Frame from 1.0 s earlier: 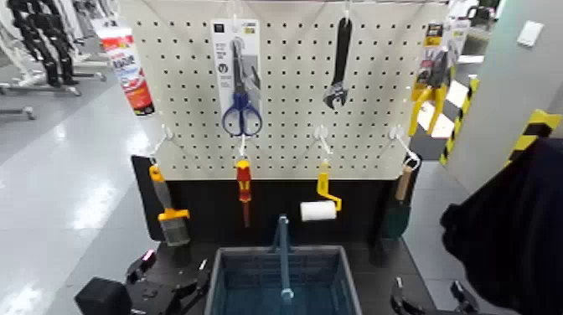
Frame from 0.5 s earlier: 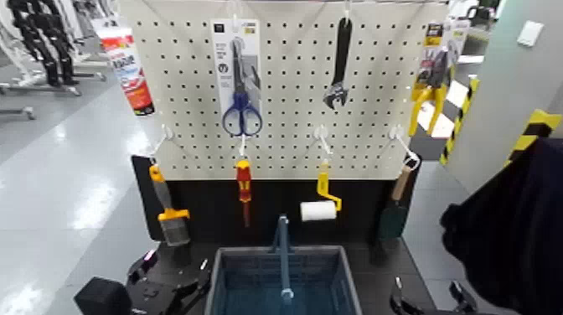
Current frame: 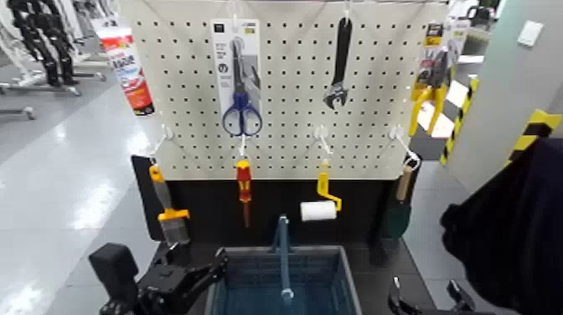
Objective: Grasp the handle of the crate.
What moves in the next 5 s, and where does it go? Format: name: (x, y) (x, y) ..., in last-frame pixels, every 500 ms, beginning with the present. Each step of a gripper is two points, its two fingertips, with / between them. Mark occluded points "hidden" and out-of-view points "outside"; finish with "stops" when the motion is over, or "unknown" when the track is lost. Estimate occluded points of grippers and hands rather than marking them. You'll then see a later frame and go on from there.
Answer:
gray crate with blue handle: (282, 287) (282, 287) (282, 287) (282, 287) (282, 287) (283, 286) (285, 284) (287, 284) (291, 287) (294, 291) (298, 297)
left gripper: (176, 245)/(223, 252) (207, 251)/(240, 251) (234, 250)/(256, 247) (256, 245)/(271, 241) (272, 242)/(285, 237) (280, 244)/(291, 240) (284, 249)/(295, 246) (288, 254)/(298, 252) (292, 260)/(302, 257) (296, 265)/(306, 263) (300, 272)/(309, 271)

